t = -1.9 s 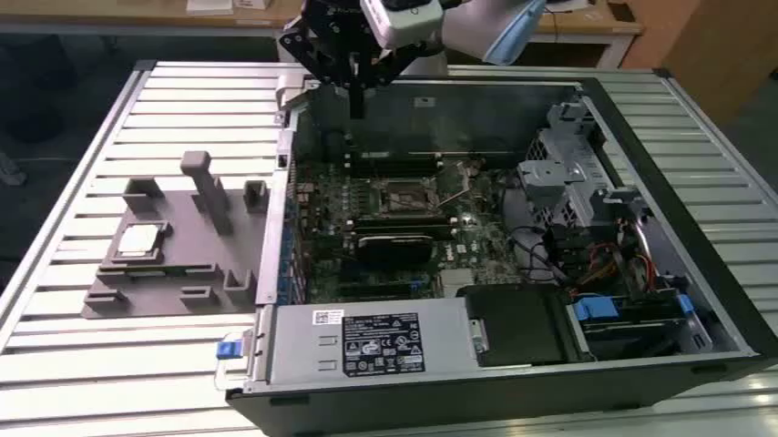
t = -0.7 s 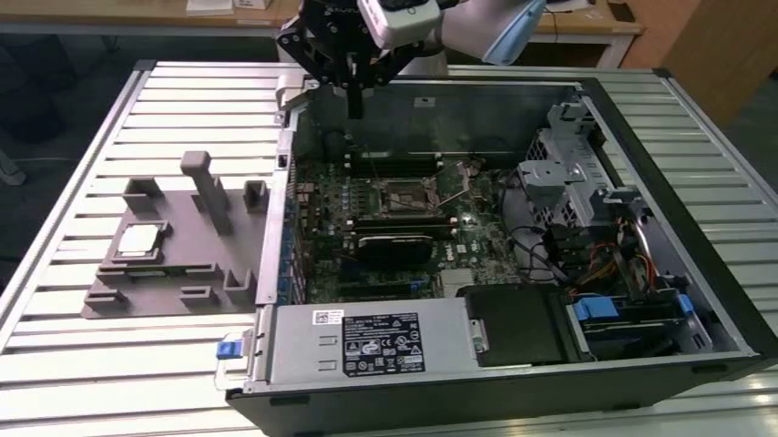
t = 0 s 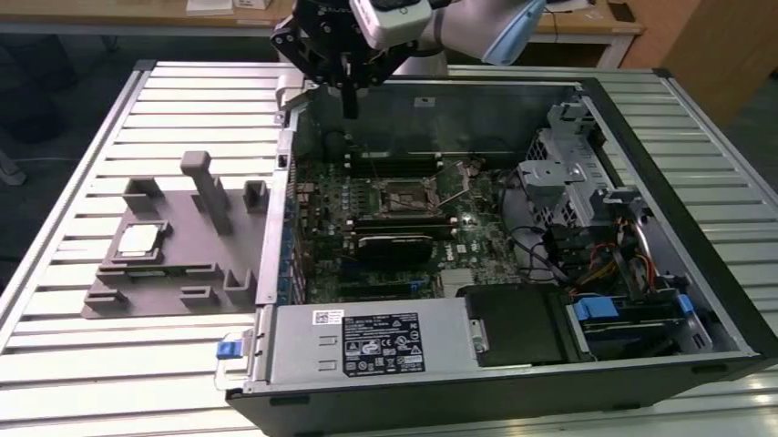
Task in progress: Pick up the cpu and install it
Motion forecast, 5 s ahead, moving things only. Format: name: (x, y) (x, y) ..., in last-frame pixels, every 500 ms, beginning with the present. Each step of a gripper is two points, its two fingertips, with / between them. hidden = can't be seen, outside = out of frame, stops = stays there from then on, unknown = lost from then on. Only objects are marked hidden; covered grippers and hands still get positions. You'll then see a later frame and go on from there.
gripper: (353, 125)/(352, 125) (350, 125)/(350, 125) (347, 125)/(347, 125) (342, 125)/(342, 125) (337, 125)/(337, 125) (333, 125)/(333, 125) (329, 125)/(329, 125) (326, 125)/(325, 125) (320, 125)/(319, 125) (312, 125)/(311, 125) (303, 125)/(302, 125)

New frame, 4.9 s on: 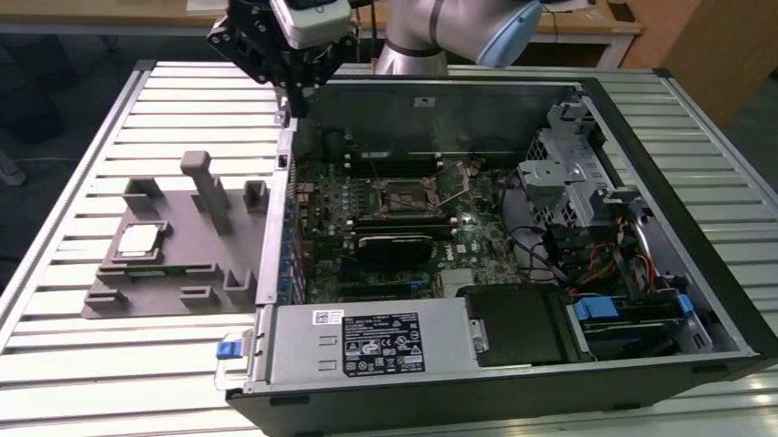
gripper: (305, 125)/(304, 125) (295, 124)/(295, 124) (286, 124)/(286, 124) (277, 124)/(276, 124) (266, 124)/(265, 124) (258, 124)/(258, 124) (251, 124)/(250, 124) (242, 124)/(241, 124) (234, 124)/(233, 124) (225, 124)/(224, 124) (216, 124)/(216, 124)

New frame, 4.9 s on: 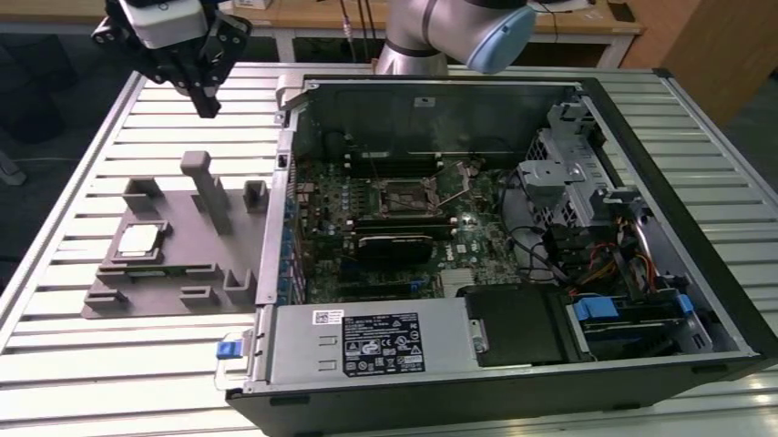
gripper: (218, 124)/(217, 124) (209, 124)/(208, 124) (200, 125)/(200, 125) (193, 125)/(192, 125) (186, 125)/(186, 125) (180, 128)/(180, 128) (176, 131)/(175, 131) (173, 134)/(172, 134) (171, 137)/(170, 137) (169, 140)/(168, 140) (165, 143)/(165, 143)

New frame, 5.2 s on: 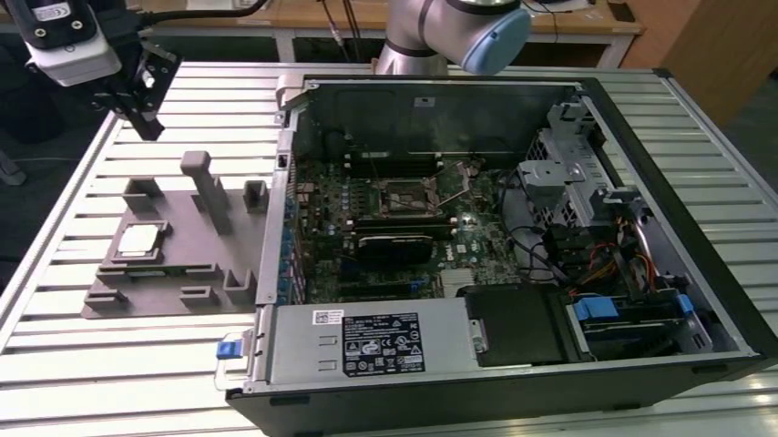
gripper: (164, 145)/(163, 145) (159, 147)/(159, 147) (155, 151)/(155, 151) (152, 156)/(151, 156) (148, 162)/(147, 162) (145, 168)/(144, 168) (145, 173)/(145, 173) (146, 178)/(145, 178) stops

